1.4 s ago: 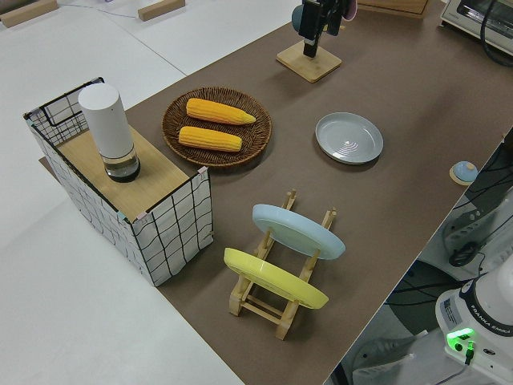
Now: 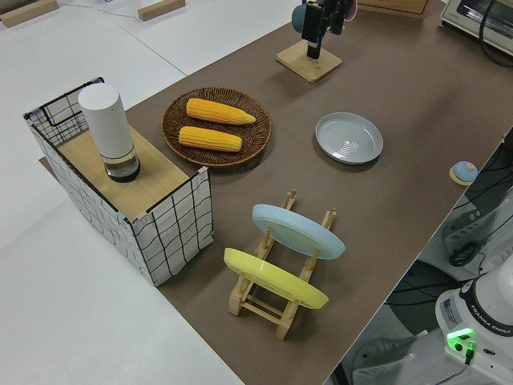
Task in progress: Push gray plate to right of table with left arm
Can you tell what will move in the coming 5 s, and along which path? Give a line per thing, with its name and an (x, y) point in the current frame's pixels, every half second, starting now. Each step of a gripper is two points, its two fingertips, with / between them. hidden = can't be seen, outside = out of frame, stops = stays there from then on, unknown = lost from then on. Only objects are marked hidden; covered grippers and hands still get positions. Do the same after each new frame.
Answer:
gray plate: (350, 138) (350, 138) (350, 138) (350, 138) (350, 138) (350, 137) (354, 132) (358, 125) (364, 118) (386, 111) (408, 103)
black robot gripper: (313, 58)/(335, 34) (318, 85)/(338, 61) (322, 115)/(340, 91) (324, 147)/(340, 125) (324, 160)/(337, 142) (328, 158)/(333, 151) (337, 152)/(339, 147) (346, 145)/(348, 140) (357, 138)/(359, 134) (381, 131)/(384, 127) (406, 123)/(408, 119)

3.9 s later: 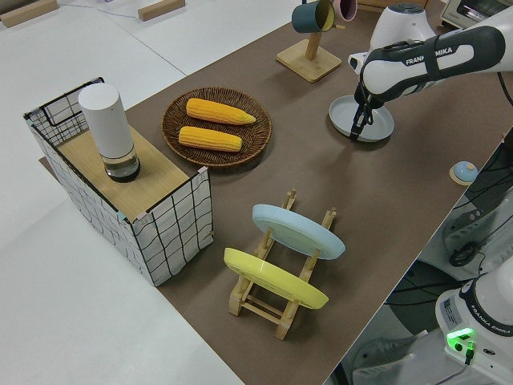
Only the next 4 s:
gray plate: (362, 119) (383, 112) (405, 104) (423, 99) stops
black robot gripper: (354, 139)/(356, 135) (378, 132)/(380, 128) (403, 124)/(405, 120) (423, 119)/(426, 114) (424, 120)/(431, 112) (424, 119)/(434, 109) (395, 96)/(406, 83) (366, 74)/(379, 56) (345, 57)/(358, 37)

